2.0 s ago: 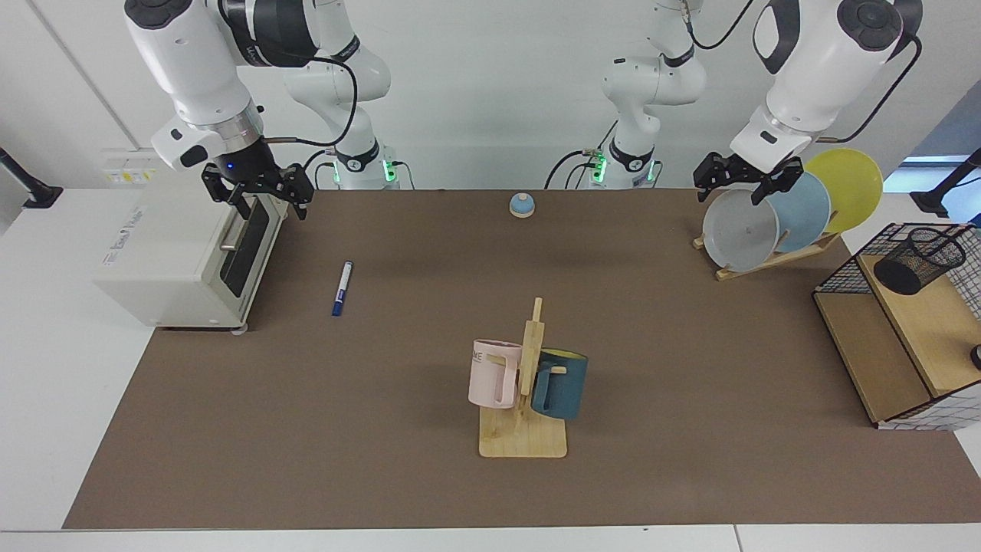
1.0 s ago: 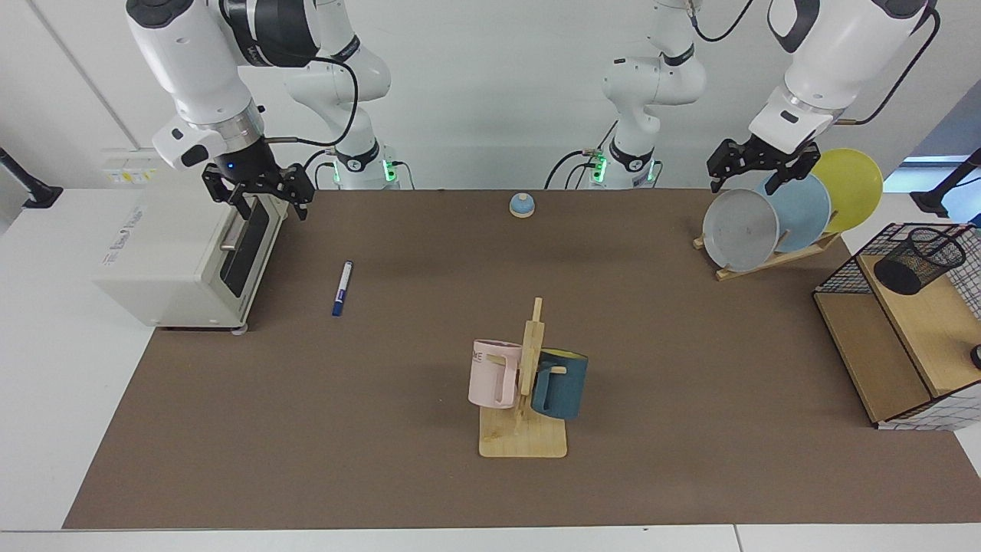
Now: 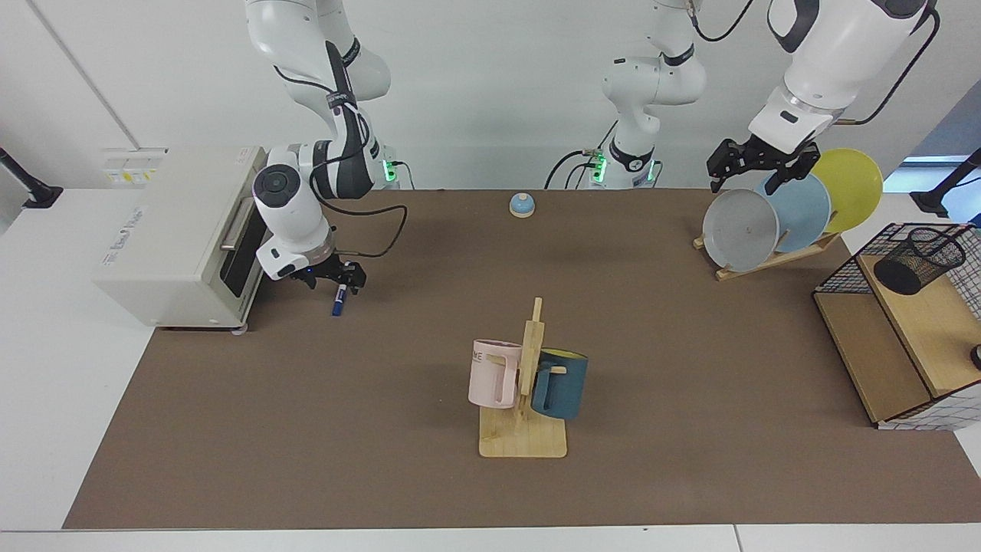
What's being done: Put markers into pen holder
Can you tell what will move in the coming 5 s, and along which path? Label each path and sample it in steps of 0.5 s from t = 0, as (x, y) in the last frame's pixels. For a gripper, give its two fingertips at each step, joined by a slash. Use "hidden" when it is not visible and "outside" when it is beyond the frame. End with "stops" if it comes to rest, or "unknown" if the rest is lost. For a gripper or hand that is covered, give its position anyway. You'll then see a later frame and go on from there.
white marker with blue cap: (342, 288) (342, 288) (342, 288) (345, 288) (370, 274) (398, 256) (499, 237) (542, 226) (560, 223) (568, 225) (569, 224)
robot's left gripper: (716, 189)/(767, 191) (716, 189)/(767, 191) (716, 189)/(767, 191) (716, 189)/(767, 191) (713, 188)/(767, 198) (651, 180)/(698, 206) (621, 179)/(652, 215) (620, 189)/(630, 227) (600, 195)/(609, 230) (586, 197)/(593, 231) (583, 216)/(585, 227)
robot's right gripper: (316, 287)/(356, 292) (316, 292)/(353, 298) (331, 297)/(343, 298) (341, 296)/(347, 297) (370, 278)/(375, 280) (426, 254)/(431, 258) (496, 242)/(499, 248) (533, 232)/(535, 238) (553, 227)/(553, 234) (562, 228)/(562, 235) (565, 225)/(566, 232)

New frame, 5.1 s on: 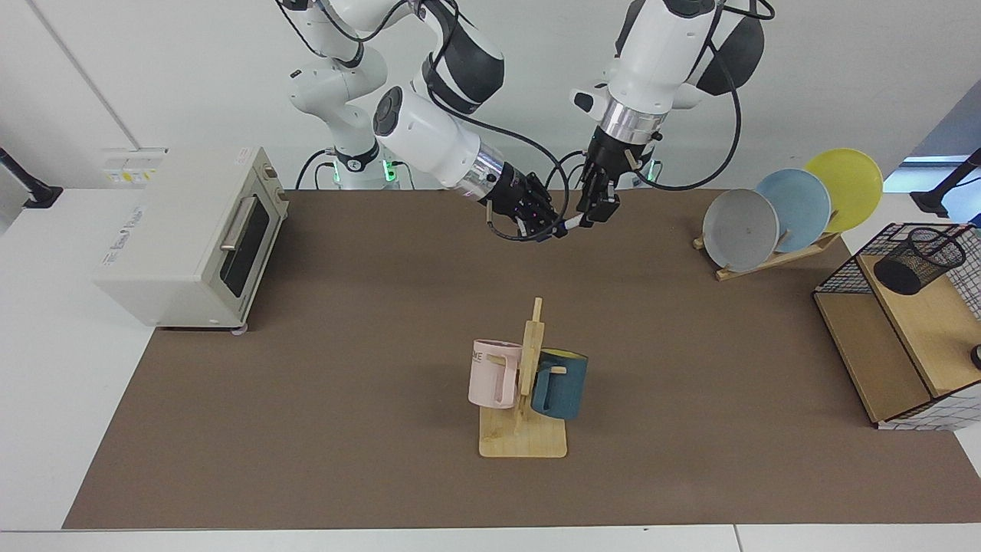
white marker with blue cap: (569, 224) (572, 219) (668, 228) (785, 216) (846, 212) (926, 216) (964, 227) (956, 237) (944, 253) stops
robot's left gripper: (584, 217)/(585, 225) (590, 213)/(592, 220) (687, 219)/(692, 227) (801, 202)/(808, 210) (904, 195)/(911, 203) outside outside outside (966, 213)/outside (888, 230)/(915, 271) (802, 249)/(849, 281)
robot's right gripper: (565, 225)/(566, 232) (545, 220)/(550, 252) (453, 218)/(481, 245) (335, 231)/(373, 247) (272, 235)/(321, 235) (268, 226)/(319, 225) (264, 225)/(315, 225) (257, 225)/(309, 226) stops

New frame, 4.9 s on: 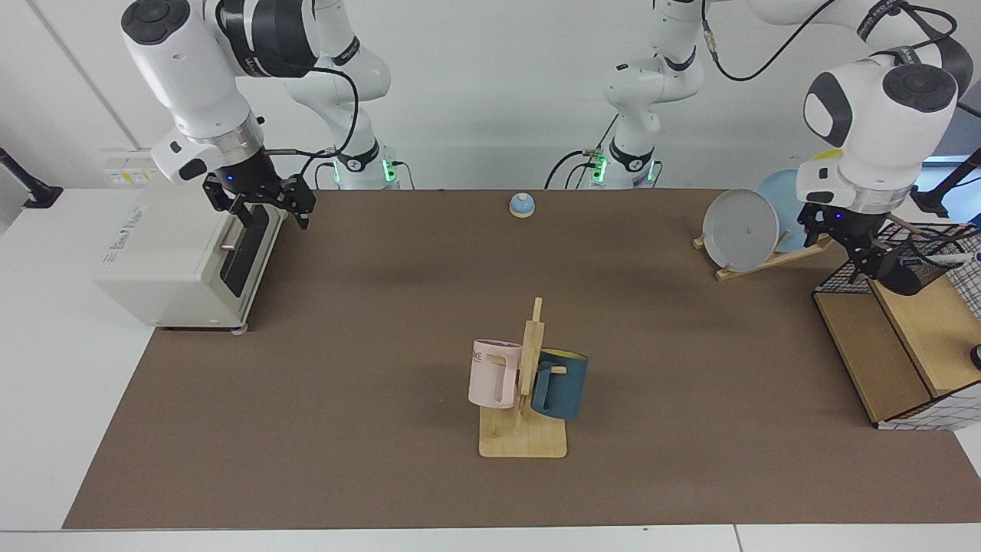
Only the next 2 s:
robot's left gripper: (816, 247)/(858, 280) (731, 257)/(785, 268) (727, 261)/(778, 261) (731, 228)/(783, 226) (723, 227)/(774, 225)

